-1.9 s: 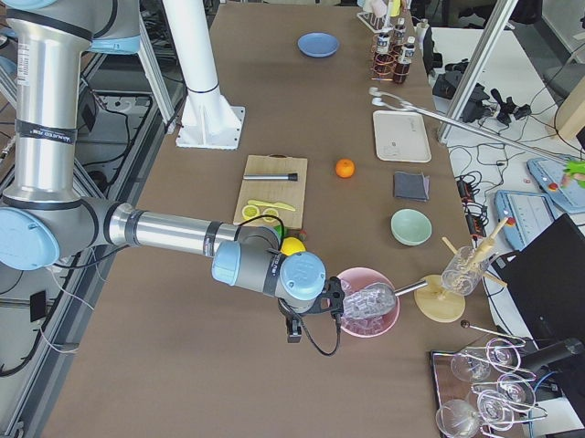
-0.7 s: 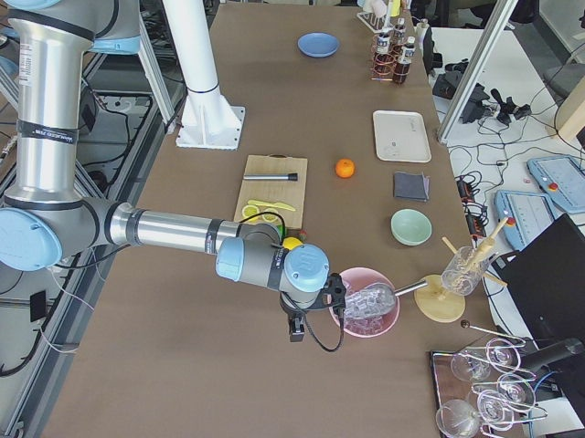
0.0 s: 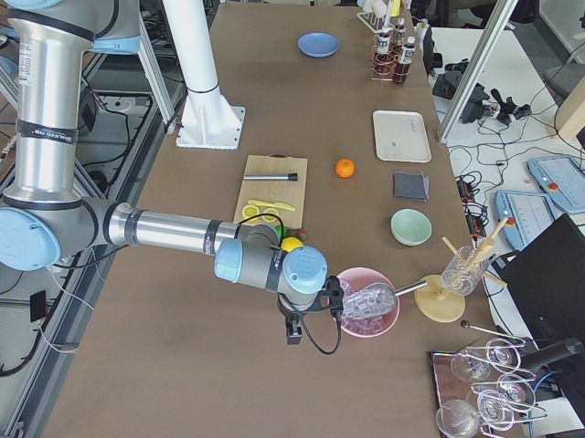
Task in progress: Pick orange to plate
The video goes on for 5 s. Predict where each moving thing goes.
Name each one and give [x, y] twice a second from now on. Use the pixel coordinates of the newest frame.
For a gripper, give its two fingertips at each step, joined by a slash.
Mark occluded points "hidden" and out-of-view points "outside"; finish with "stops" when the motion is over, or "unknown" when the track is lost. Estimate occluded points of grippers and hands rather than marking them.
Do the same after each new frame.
left gripper: [293, 344]/[294, 338] [295, 342]/[296, 336] [295, 342]/[296, 336] [295, 342]/[295, 336] [293, 343]/[294, 336] [292, 343]/[293, 337] [293, 340]/[294, 334] [296, 335]/[297, 329] [304, 320]/[303, 314] [311, 306]/[310, 299] [314, 299]/[312, 293]
right gripper: outside outside outside outside outside outside outside [319, 15]/[319, 11] [320, 24]/[320, 20] [321, 32]/[321, 28] [323, 37]/[323, 33]

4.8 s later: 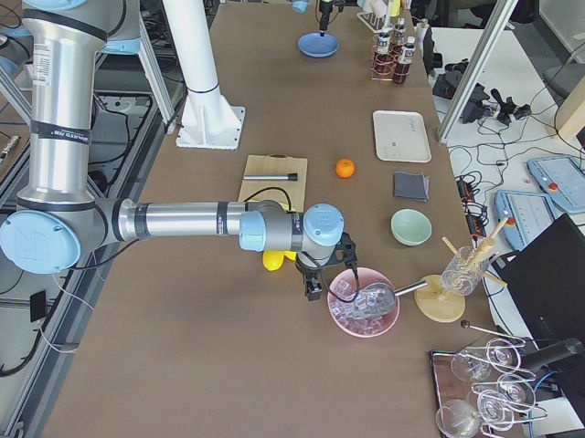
orange: [345, 168] [345, 168] [345, 168] [345, 168] [345, 168] [345, 168] [345, 168] [345, 168] [344, 167] [337, 154] [330, 142]
blue plate: [318, 45] [319, 46] [320, 47] [324, 57] [328, 76] [318, 97] [309, 115] [304, 122] [299, 128] stops
left gripper: [314, 300]/[312, 294] [315, 297]/[313, 291] [316, 294]/[315, 289] [329, 269]/[328, 263] [347, 228]/[348, 221] [346, 204]/[346, 196] [345, 184]/[345, 176] [347, 178]/[346, 170] [349, 171]/[346, 162] [341, 159]/[339, 150] [333, 147]/[331, 138]
right gripper: [322, 36]/[322, 33] [324, 37]/[324, 34] [325, 37]/[325, 34] [327, 46]/[327, 43] [325, 63]/[325, 60] [314, 83]/[314, 81] [305, 100]/[305, 97] [300, 106]/[300, 103] [296, 111]/[296, 107] [308, 94]/[308, 90] [320, 76]/[320, 72]

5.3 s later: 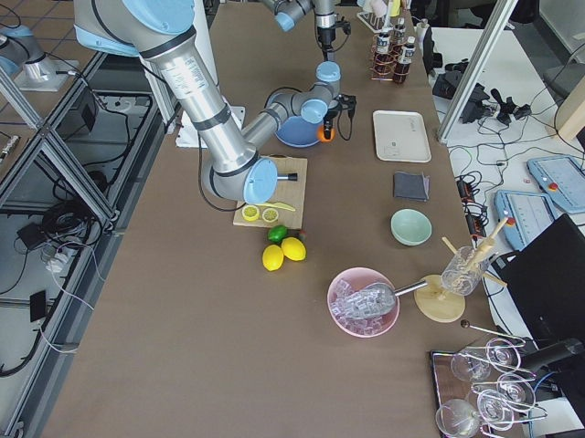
orange: [325, 133] [316, 131] [307, 129] [300, 127] stops
left gripper: [327, 139]/[326, 130] [317, 136]/[317, 127] [307, 133]/[308, 125] [301, 132]/[302, 124] [309, 144]/[309, 136] [327, 197]/[326, 189] [344, 249]/[343, 243] [334, 280]/[333, 273] [323, 310]/[322, 303] [314, 332]/[313, 326] [313, 334]/[312, 327]
right gripper: [328, 65]/[328, 60] [331, 62]/[331, 58] [334, 59]/[334, 55] [337, 53]/[337, 49] [341, 42]/[341, 38] outside outside outside outside outside outside

